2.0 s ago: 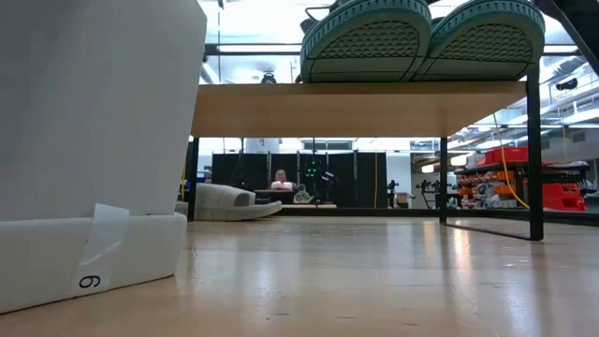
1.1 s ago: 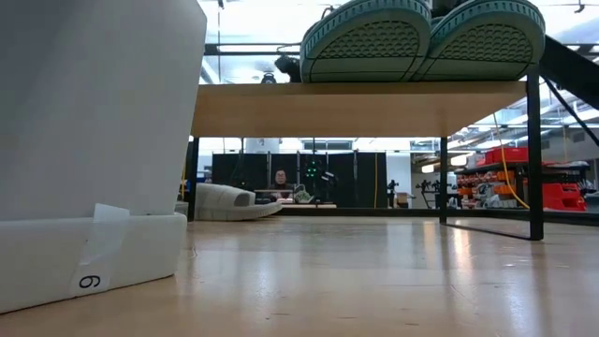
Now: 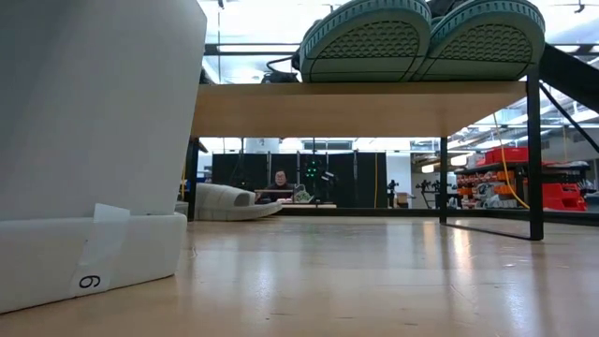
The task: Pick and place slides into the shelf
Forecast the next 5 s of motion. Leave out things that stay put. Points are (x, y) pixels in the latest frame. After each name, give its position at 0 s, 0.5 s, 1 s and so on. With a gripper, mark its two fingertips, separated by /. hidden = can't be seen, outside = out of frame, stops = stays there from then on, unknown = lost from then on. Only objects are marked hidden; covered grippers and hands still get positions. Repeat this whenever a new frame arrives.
white slide sandal: (230, 202) (230, 202) (230, 202) (230, 202) (230, 202) (230, 202) (231, 202) (231, 201) (220, 194) (215, 172) (220, 126)
left gripper: (208, 153)/(198, 153) (213, 163)/(202, 164) (218, 174)/(205, 174) (223, 184)/(208, 185) (226, 185)/(205, 186) (229, 185)/(202, 187) (232, 186)/(207, 187) (234, 186)/(219, 187) (231, 180)/(219, 183) (228, 158)/(217, 162) (228, 109)/(220, 113)
right gripper: (259, 131)/(295, 131) (252, 145)/(278, 137) (246, 159)/(261, 142) (239, 172)/(244, 148) (235, 171)/(243, 146) (231, 171)/(243, 144) (231, 170)/(243, 145) (233, 169)/(244, 149) (239, 144)/(257, 135) (251, 116)/(276, 116) (265, 85)/(294, 91)

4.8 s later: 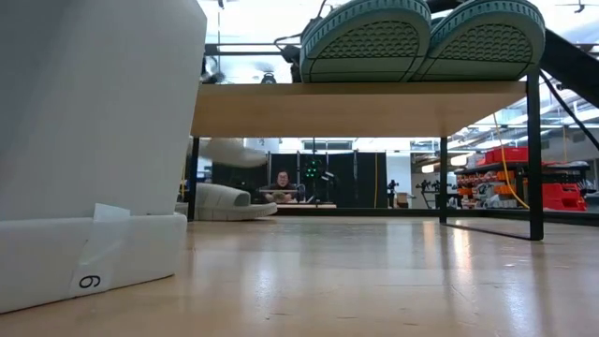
white slide sandal: (219, 148) (222, 92) (226, 36) (230, 18) (233, 14) (235, 13) (238, 14) (241, 14) (244, 13) (249, 12) (248, 5)
left gripper: (227, 132)/(219, 136) (230, 74)/(222, 79) (232, 16)/(224, 23) (231, 2)/(224, 6) (230, 0)/(223, 3) (229, 0)/(223, 4) (230, 0)/(223, 4) (230, 0)/(224, 5) (230, 0)/(224, 5) (230, 0)/(224, 7) outside
right gripper: (262, 101)/(290, 103) (269, 62)/(299, 73) (277, 23)/(307, 43) (287, 19)/(314, 39) (288, 16)/(315, 33) (284, 7)/(313, 22) (285, 3)/(312, 17) (285, 0)/(309, 12) (284, 0)/(301, 9) (288, 0)/(299, 12) (291, 5)/(298, 16)

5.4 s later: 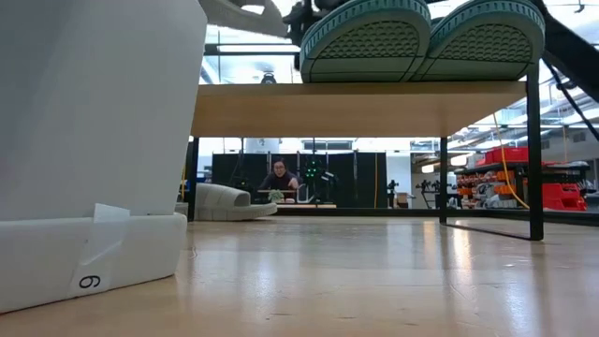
white slide sandal: (236, 12) (229, 46) (221, 71) (215, 80) (210, 87) (203, 94) (200, 96) stops
right gripper: (271, 16)/(279, 26) (254, 51)/(259, 64) (241, 77)/(246, 88) (234, 88)/(239, 98) (230, 95)/(235, 104) (225, 101)/(229, 110) (223, 102)/(228, 112) (222, 103)/(227, 112) (222, 98)/(229, 117) (233, 99)/(243, 121) (245, 117)/(258, 137)

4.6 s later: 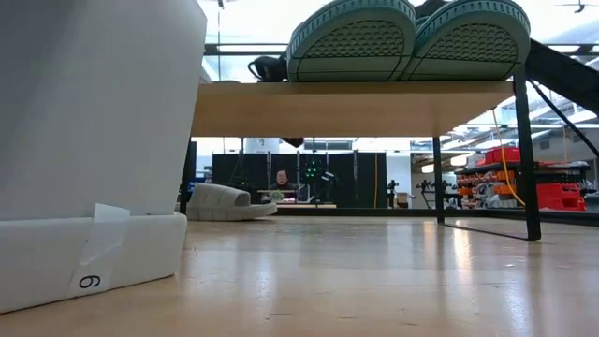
left gripper: outside outside outside outside outside outside outside outside (207, 144)/(173, 164) (210, 152)/(176, 176) (215, 160)/(179, 192)
right gripper: (235, 99)/(246, 122) (248, 121)/(260, 141) (261, 144)/(275, 160) (274, 166)/(289, 179) (267, 173)/(284, 186) (263, 175)/(282, 191) (265, 167)/(284, 181) (276, 131)/(295, 144) (292, 94)/(317, 104) (299, 82)/(328, 92) (299, 82)/(328, 92)

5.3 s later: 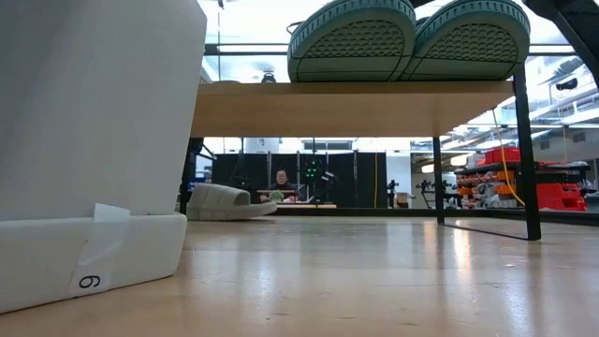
white slide sandal: (219, 203) (219, 202) (220, 189) hidden hidden hidden (259, 67) (259, 67) (260, 66) stops
left gripper: (217, 160)/(180, 198) (216, 159)/(181, 197) (202, 167)/(185, 185) outside outside outside outside outside outside outside outside
right gripper: (299, 82)/(328, 92) (299, 82)/(328, 92) (299, 82)/(328, 92) (300, 80)/(328, 90) (301, 77)/(328, 87) (301, 69)/(328, 80) (298, 45)/(321, 63) (292, 41)/(314, 60) (288, 38)/(307, 56) (287, 37)/(301, 52) (291, 39)/(300, 51)

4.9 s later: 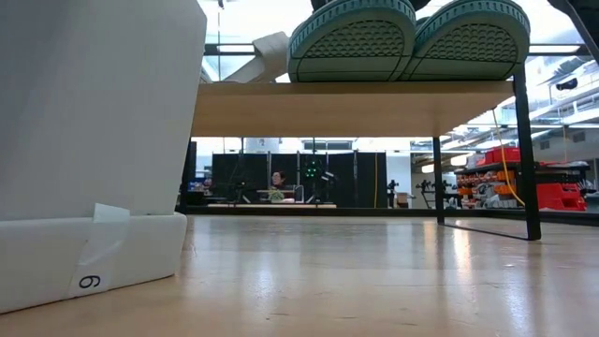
white slide sandal: (262, 63) (266, 61) (280, 38) (289, 42) (288, 58) (283, 62) stops
left gripper: outside (224, 76)/(213, 88) (215, 68)/(212, 83) (213, 64)/(210, 79) outside outside outside outside outside outside outside
right gripper: (290, 39)/(299, 51) (296, 40)/(304, 51) (312, 25)/(319, 36) (321, 37)/(328, 47) (320, 57)/(326, 67) (316, 63)/(322, 74) stops

